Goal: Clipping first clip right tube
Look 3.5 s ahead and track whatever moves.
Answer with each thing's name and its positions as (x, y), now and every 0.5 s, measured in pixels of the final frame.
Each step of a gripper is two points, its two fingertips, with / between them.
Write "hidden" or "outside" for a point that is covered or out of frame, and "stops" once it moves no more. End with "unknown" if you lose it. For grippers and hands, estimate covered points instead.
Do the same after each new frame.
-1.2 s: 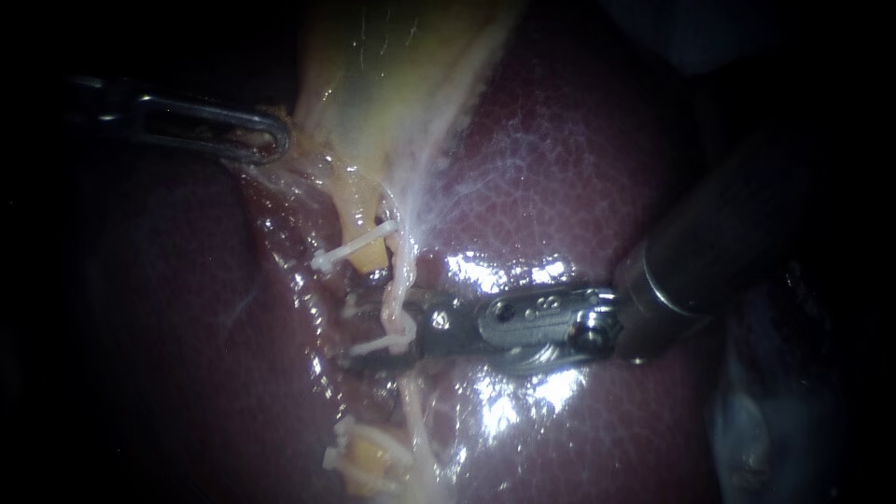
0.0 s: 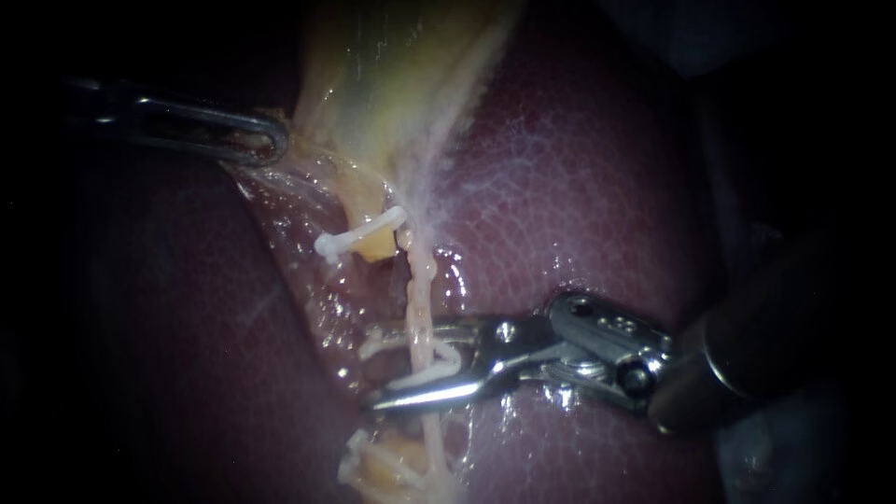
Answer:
white surgical clip: (416, 360) (426, 373) (424, 344) (431, 309) (440, 289) (451, 325) (434, 400) (431, 420)
right gripper: (363, 335)/(363, 403) (373, 348)/(372, 424) (370, 321)/(366, 390) (381, 287)/(375, 351) (393, 268)/(390, 330) (400, 304)/(406, 372) (379, 387)/(393, 459) (371, 409)/(391, 476)

